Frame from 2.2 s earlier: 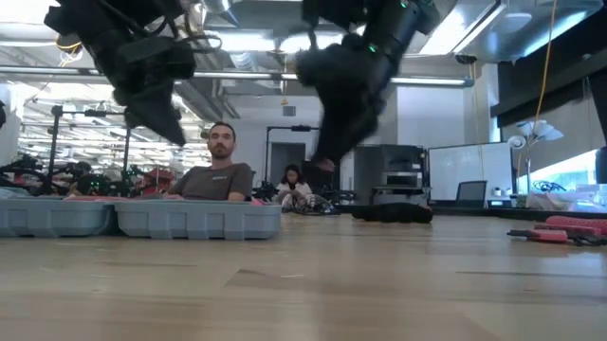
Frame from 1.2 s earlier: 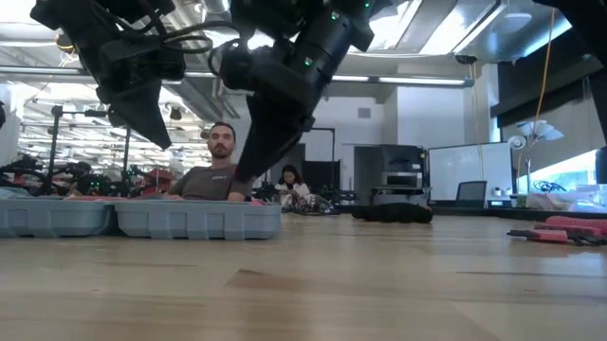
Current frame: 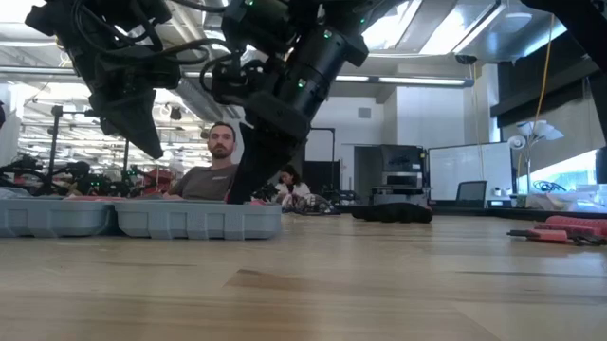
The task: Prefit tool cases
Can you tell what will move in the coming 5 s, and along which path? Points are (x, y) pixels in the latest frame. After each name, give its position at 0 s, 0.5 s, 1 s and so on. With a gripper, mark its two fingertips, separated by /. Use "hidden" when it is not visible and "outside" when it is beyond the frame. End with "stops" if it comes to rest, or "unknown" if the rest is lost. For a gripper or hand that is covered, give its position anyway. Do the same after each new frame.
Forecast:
small pink tool: (232, 202) (232, 203) (233, 203) (245, 202) stops
robot's left gripper: (161, 156)/(161, 156) (161, 156)/(161, 156) (161, 156)/(161, 156) (161, 156)/(161, 156) (157, 151)/(157, 151) (137, 186)/(137, 186) (138, 208)/(138, 208) stops
robot's right gripper: (235, 203)/(240, 200) (235, 203)/(240, 202) (234, 203)/(244, 201) (245, 187)/(249, 183) (281, 186)/(282, 186) (273, 161)/(273, 161) (248, 197)/(248, 197) (267, 189)/(267, 189) (268, 203)/(268, 203) (257, 205)/(257, 205) (248, 183)/(248, 183)

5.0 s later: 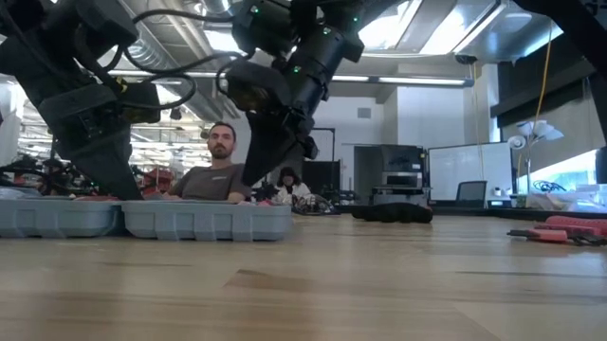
robot's right gripper: (248, 183)/(248, 183) (244, 211)/(244, 211) (252, 201)/(252, 201) (228, 182)/(228, 182) (232, 206)/(232, 206) (232, 208)/(232, 208) (247, 203)/(247, 203) (243, 225)/(243, 225) (244, 206)/(244, 206) (234, 202)/(234, 202) (234, 210)/(234, 210)

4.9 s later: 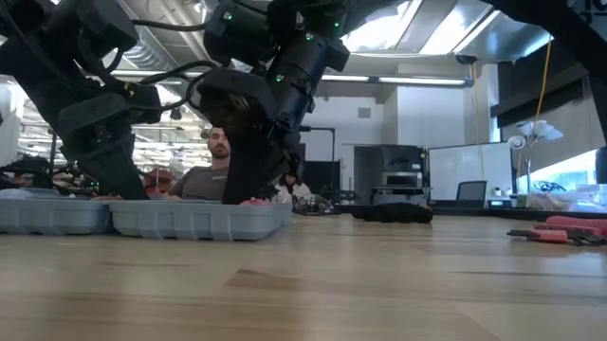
gray plastic tool case: (140, 218) (143, 217) (143, 217) (143, 217) (143, 217) (145, 217) (156, 217) (158, 217) (165, 217) stops
robot's left gripper: (145, 206)/(145, 206) (146, 205)/(146, 205) (147, 205)/(147, 205) (150, 203)/(150, 203) (150, 203)/(150, 203) (154, 204)/(154, 204) (173, 208)/(173, 208) stops
robot's right gripper: (233, 219)/(233, 219) (234, 190)/(234, 190) (235, 203)/(235, 203) (215, 203)/(215, 203) (223, 200)/(223, 200) (225, 198)/(225, 198) (248, 201)/(248, 201) (231, 198)/(231, 198) (251, 212)/(251, 212) (263, 195)/(263, 195) (259, 179)/(259, 179)

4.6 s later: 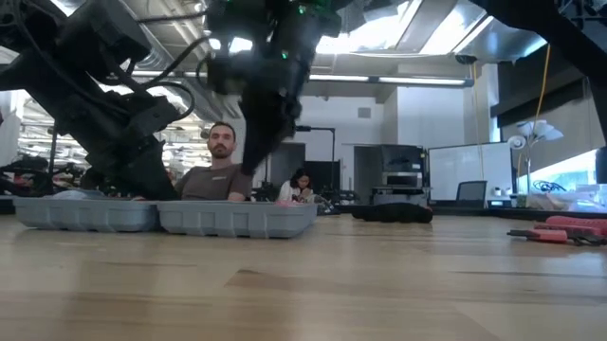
gray plastic tool case: (166, 216) (169, 216) (171, 216) (175, 216) (180, 216) (185, 216) (185, 216) (184, 216) (188, 219) stops
robot's left gripper: (174, 207)/(174, 207) (173, 208)/(173, 208) (173, 208)/(173, 208) (172, 208)/(172, 208) (171, 208)/(171, 208) (171, 208)/(171, 208) (171, 208)/(171, 208) (171, 208)/(171, 208) (171, 210)/(171, 210) (175, 198)/(175, 198) (182, 195)/(182, 195)
robot's right gripper: (249, 175)/(249, 175) (258, 184)/(258, 184) (252, 204)/(252, 204) (294, 233)/(294, 233) (252, 198)/(252, 198) (292, 193)/(292, 193) (286, 213)/(286, 213) (276, 166)/(276, 166) (363, 104)/(363, 104) (474, 110)/(474, 110) outside

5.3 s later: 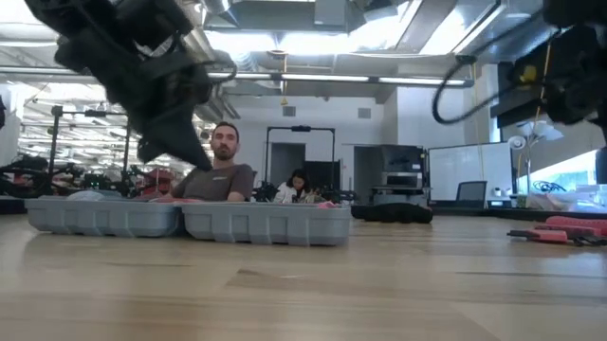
hammer with pink handle: (584, 224) (584, 224) (574, 202) (553, 222) (552, 224) (552, 224) (552, 224) (552, 224) (552, 224) (554, 224) (544, 210)
robot's left gripper: (209, 168)/(209, 168) (217, 155)/(217, 155) (225, 137)/(225, 137) (206, 142)/(206, 142) (206, 145)/(206, 145) (207, 150)/(207, 150) (201, 153)/(201, 153) (202, 153)/(202, 153) (204, 153)/(204, 153) (205, 154)/(205, 154) (204, 141)/(204, 141)
robot's right gripper: outside outside outside (511, 158)/(511, 158) (586, 165)/(604, 166) (561, 204)/outside (527, 202)/(584, 202) outside outside outside outside

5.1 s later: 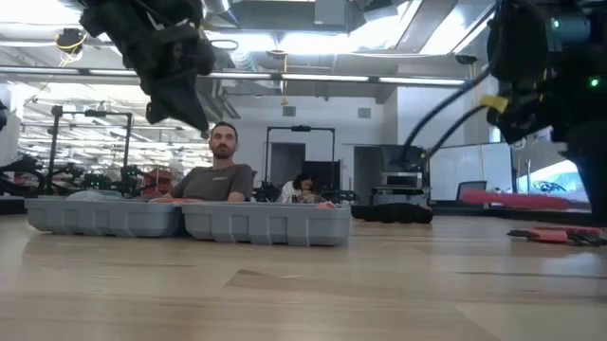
hammer with pink handle: (538, 202) (471, 173) (455, 215) (444, 220) (433, 226) (422, 231) (422, 231) (422, 231) (431, 225) (381, 172) (285, 107)
robot's left gripper: (206, 130)/(206, 130) (184, 116)/(184, 116) (176, 119)/(176, 119) (174, 120)/(174, 120) (174, 121)/(174, 121) (163, 119)/(163, 119) (156, 122)/(156, 122) (156, 122)/(156, 122) (156, 122)/(156, 122) (182, 113)/(182, 113) (179, 99)/(179, 99)
robot's right gripper: outside (495, 184)/(493, 183) (459, 228)/(456, 227) (457, 228)/(424, 220) (415, 118)/(389, 126) (374, 174)/(417, 185) (419, 187)/(464, 190) (413, 224)/(455, 229) (447, 248)/(451, 249) (382, 162)/(385, 163) (270, 149)/(272, 150)

